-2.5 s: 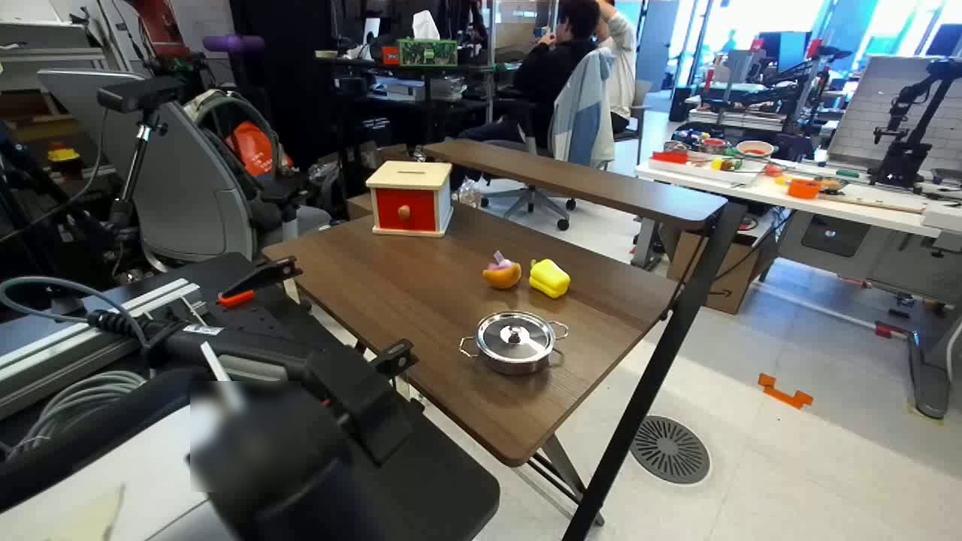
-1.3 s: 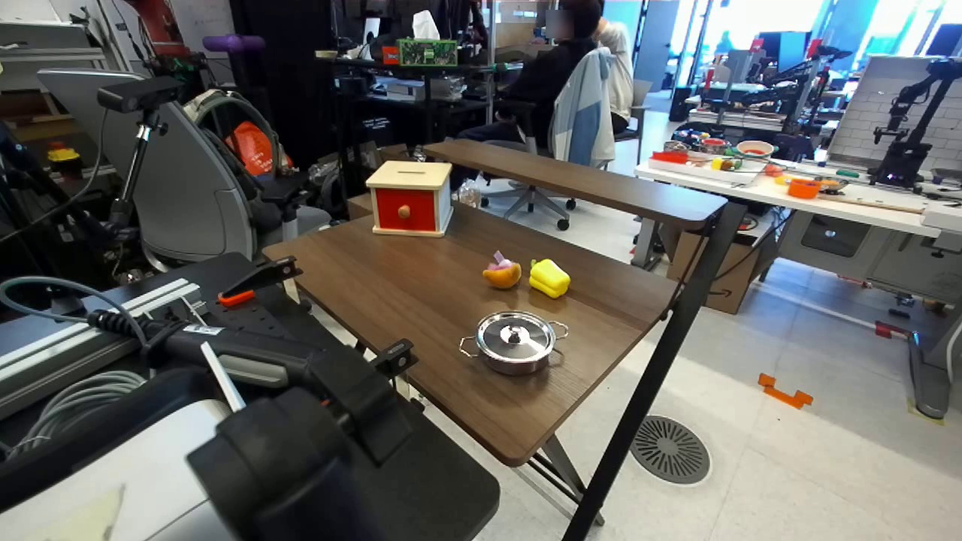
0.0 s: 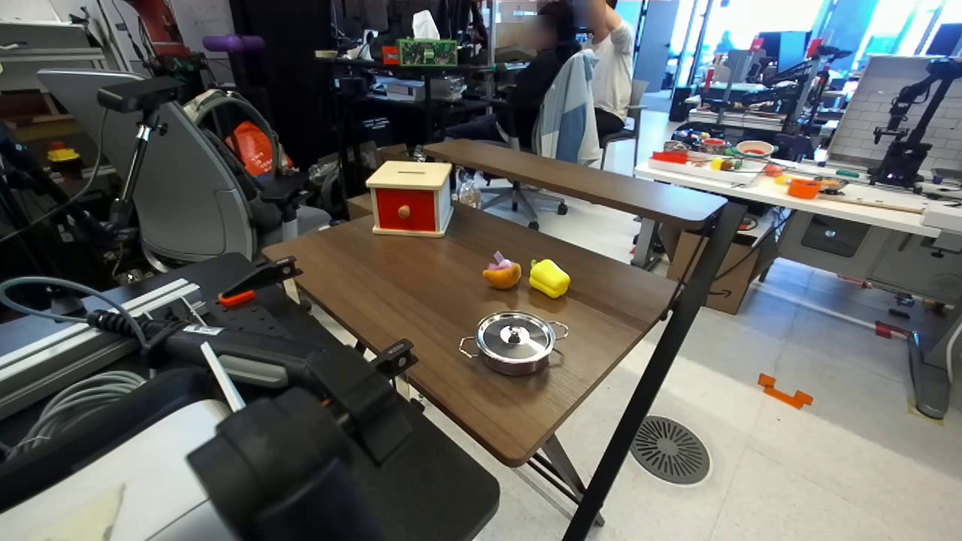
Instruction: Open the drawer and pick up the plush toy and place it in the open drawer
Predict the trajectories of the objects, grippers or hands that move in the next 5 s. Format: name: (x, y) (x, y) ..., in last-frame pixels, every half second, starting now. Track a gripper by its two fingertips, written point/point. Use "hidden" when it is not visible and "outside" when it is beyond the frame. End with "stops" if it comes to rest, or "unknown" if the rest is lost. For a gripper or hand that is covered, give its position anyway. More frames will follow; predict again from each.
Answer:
gripper: outside/(384, 28) (466, 63)/(388, 79) (483, 103)/(415, 113) (486, 106)/(419, 116) (443, 155)/(385, 160) (414, 186)/(365, 191) (412, 213)/(363, 214) (427, 218)/(379, 216) (420, 216)/(376, 213) (410, 221)/(390, 220) (409, 221)/(397, 220)

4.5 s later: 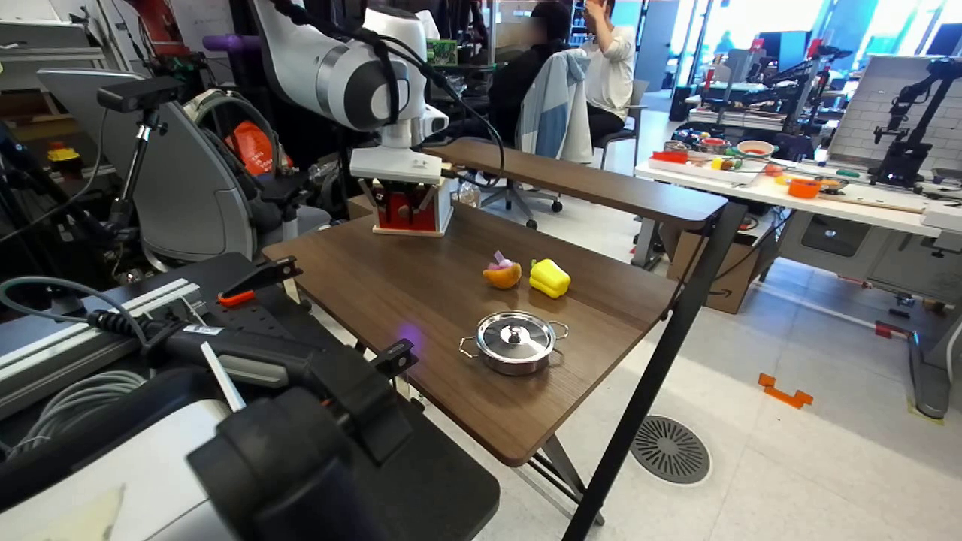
gripper: (410, 221)/(389, 220) (409, 221)/(397, 220) (408, 222)/(396, 221) (406, 224)/(394, 223) (404, 227)/(391, 226) (401, 230)/(389, 229) (398, 233)/(385, 232) (395, 237)/(382, 235) (388, 248)/(367, 245) (374, 269)/(325, 259) (386, 239)/(332, 229)

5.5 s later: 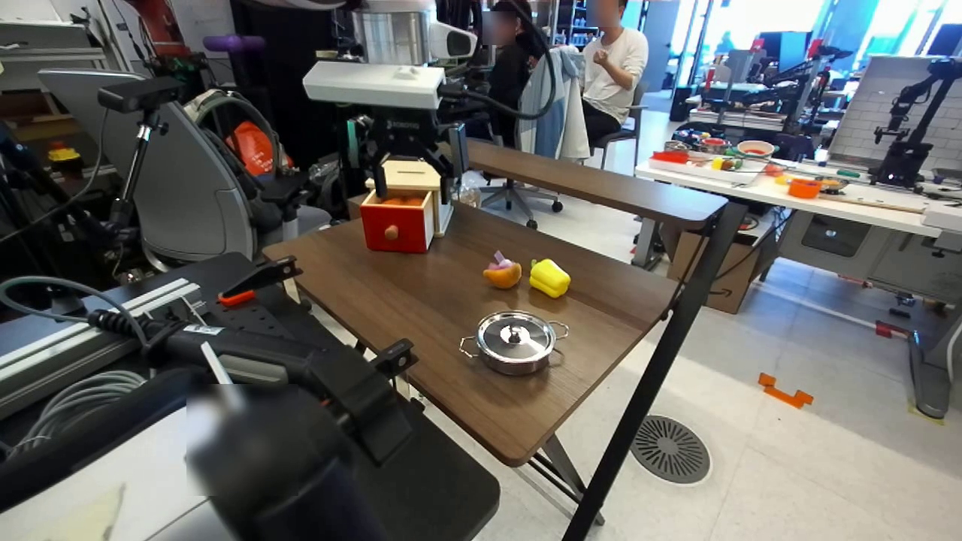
orange and purple plush toy: (502, 272) (502, 272) (502, 272) (501, 273) (499, 273) (496, 269) (487, 224) (459, 169) (409, 167) (389, 186) (390, 198)
gripper: (444, 202)/(385, 195) (502, 228)/(440, 221) (510, 259)/(454, 252) (514, 267)/(462, 260) (515, 279)/(480, 274) (499, 279)/(493, 278) (490, 230)/(489, 230) (463, 175)/(462, 175) (416, 175)/(415, 175) (400, 191)/(399, 191) (399, 209)/(398, 209)

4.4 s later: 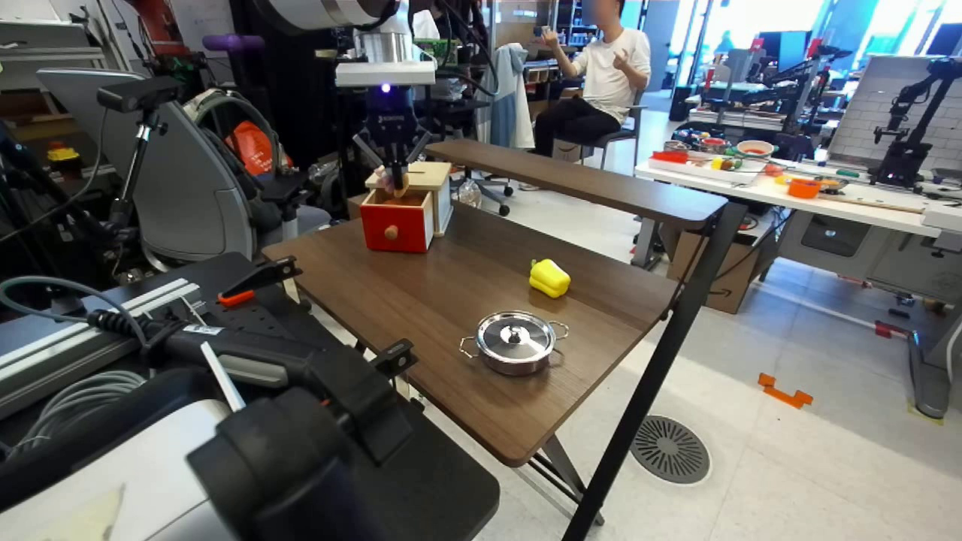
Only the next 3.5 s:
orange and purple plush toy: (389, 183) (389, 197) (392, 198) (396, 197) (401, 194) (406, 190) (407, 189) (407, 198)
gripper: (401, 188)/(400, 188) (399, 207)/(398, 207) (400, 212)/(399, 212) (407, 208)/(406, 208) (414, 207)/(413, 207) (425, 198)/(424, 198) (424, 195)/(423, 195) (425, 204)/(419, 205)

